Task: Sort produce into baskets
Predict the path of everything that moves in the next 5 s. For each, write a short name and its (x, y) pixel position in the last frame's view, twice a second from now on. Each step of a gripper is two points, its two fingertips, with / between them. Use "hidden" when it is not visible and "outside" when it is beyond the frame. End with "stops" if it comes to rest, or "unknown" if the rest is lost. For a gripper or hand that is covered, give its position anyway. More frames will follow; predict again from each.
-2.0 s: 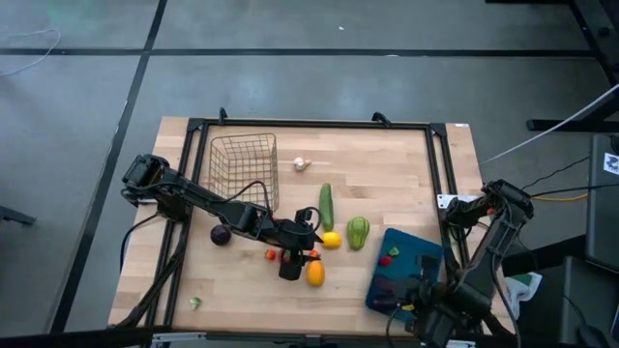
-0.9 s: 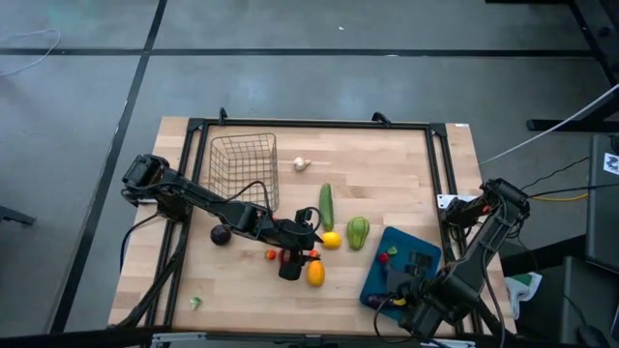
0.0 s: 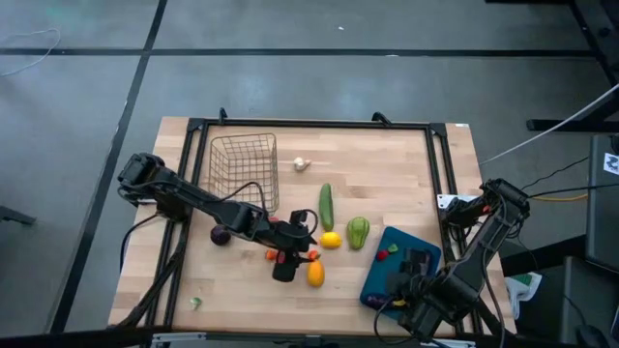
small pale green vegetable floret: (195, 303) (195, 303) (195, 303) (195, 303) (195, 303) hidden hidden hidden hidden (325, 241) (327, 236)
robot's left gripper: (316, 246)/(313, 261) (251, 261)/(251, 275) (208, 288)/(207, 304) (193, 294)/(193, 309) (198, 296)/(197, 311) (195, 294)/(195, 309) (196, 298)/(196, 303) (220, 297)/(220, 303) (274, 287)/(273, 292) (318, 256)/(316, 262) (333, 221)/(333, 226)
robot's right gripper: (392, 292)/(394, 276) (384, 282)/(386, 266) (382, 280)/(383, 263) (382, 280)/(383, 264) (381, 280)/(383, 264) (381, 280)/(382, 264) (381, 280)/(382, 264) (379, 278)/(380, 262) (378, 277)/(379, 261) (369, 266)/(372, 250) (346, 243)/(352, 228)

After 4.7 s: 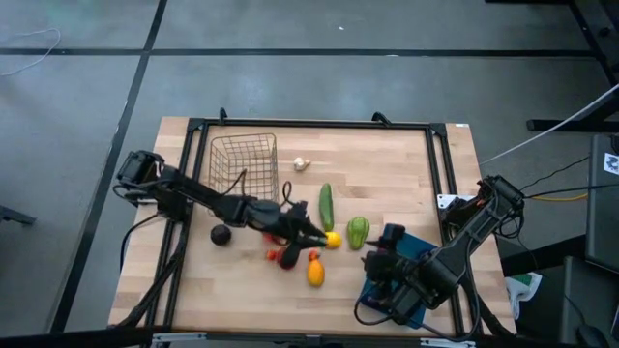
small pale green vegetable floret: (325, 241) (328, 233) (330, 224) (331, 218) (331, 213) (331, 212) (331, 212) hidden hidden hidden hidden
robot's left gripper: (328, 239)/(327, 244) (333, 218)/(333, 223) (333, 216)/(333, 222) (333, 216)/(333, 221) (334, 210)/(334, 216) (334, 210)/(335, 216) (334, 210)/(335, 215) (334, 212)/(334, 216) (333, 216)/(333, 227) stops
robot's right gripper: (361, 257)/(365, 242) (335, 235)/(341, 220) (324, 235)/(331, 220) (326, 235)/(333, 221) (331, 233)/(338, 218) (328, 228)/(336, 214) (329, 223)/(335, 214) (332, 219)/(332, 219) (334, 228)/(334, 228) (366, 258)/(366, 258) (387, 278)/(387, 278)

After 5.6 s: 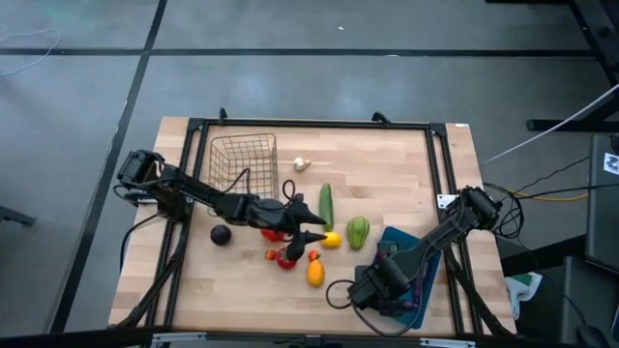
robot's left gripper: (326, 225)/(327, 238) (319, 236)/(317, 249) (320, 232)/(318, 246) (320, 226)/(321, 242) (308, 238)/(304, 255) (293, 250)/(290, 267) (292, 250)/(290, 267) (293, 249)/(291, 266) (289, 245)/(289, 266) (286, 244)/(288, 269) (284, 246)/(287, 270)
robot's right gripper: (389, 283)/(389, 281) (388, 287)/(387, 273) (388, 288)/(387, 272) (388, 288)/(387, 272) (388, 288)/(387, 272) (389, 288)/(387, 272) (391, 287)/(385, 272) (382, 276)/(377, 261) (379, 272)/(374, 257) stops

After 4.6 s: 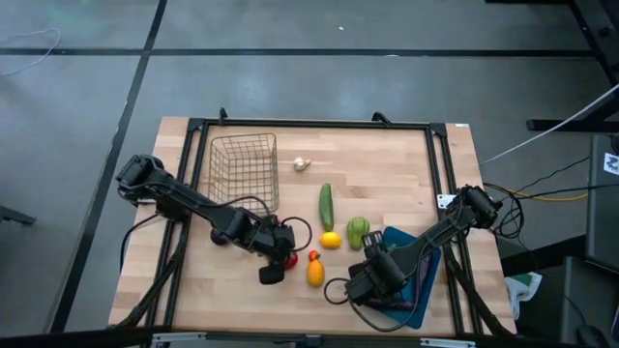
dark red tomato: (286, 257) (286, 257) hidden hidden hidden hidden (260, 185) (259, 182) hidden hidden hidden
robot's left gripper: (284, 244)/(286, 268) (284, 246)/(286, 270) (285, 246)/(288, 267) (291, 245)/(293, 263) (276, 207)/(281, 225) (253, 179)/(263, 194) (245, 182)/(254, 196) (247, 177)/(259, 192) stops
robot's right gripper: (379, 273)/(374, 258) (378, 274)/(373, 259) (377, 274)/(372, 259) (366, 268)/(361, 253) (352, 246)/(350, 231) (339, 249)/(338, 234) (336, 250)/(335, 235) (335, 251)/(334, 236) (335, 250)/(334, 235) (329, 248)/(327, 234) (330, 243)/(329, 229)

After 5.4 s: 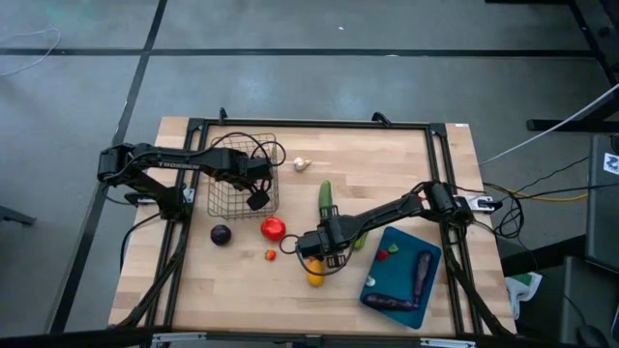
yellow lemon: hidden hidden hidden (264, 189) (264, 190) (264, 192) (265, 198) stops
robot's left gripper: (247, 177)/(260, 195) (247, 179)/(260, 196) (241, 171)/(255, 187) (235, 167)/(248, 182) (236, 167)/(248, 182) (236, 167)/(248, 183) (236, 166)/(248, 183) (235, 167)/(248, 182) (235, 173)/(249, 188) stops
robot's right gripper: (330, 240)/(329, 229) (330, 239)/(329, 230) (305, 226)/(304, 217) (267, 200)/(269, 191) (268, 192)/(270, 183) (265, 194)/(269, 177) (292, 189)/(296, 172) (323, 194)/(331, 178) (326, 204)/(337, 191) (317, 205)/(329, 195) (321, 205)/(335, 198)

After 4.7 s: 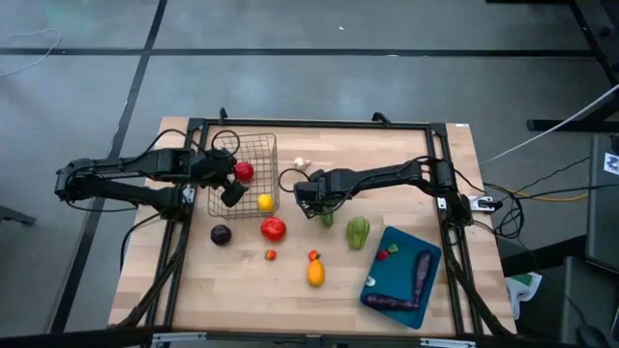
green cucumber: (326, 204) (330, 203) (334, 201) hidden hidden hidden hidden (401, 283) (402, 281) (398, 276) (396, 274)
robot's left gripper: (235, 173)/(248, 189) (235, 173)/(248, 189) (240, 170)/(250, 188) (243, 180)/(249, 200) (241, 205)/(246, 222) (240, 228)/(245, 246) (233, 241)/(239, 261) (228, 246)/(234, 266) (200, 231)/(216, 247) (205, 227)/(222, 243) (211, 223)/(228, 240)
robot's right gripper: (318, 202)/(332, 194) (325, 207)/(338, 200) (327, 204)/(333, 198) (334, 221)/(338, 211) (362, 271)/(359, 259) (391, 288)/(386, 276) (390, 287)/(386, 276) (401, 292)/(396, 281) (404, 290)/(398, 276) (403, 293)/(395, 273) (401, 296)/(392, 276)

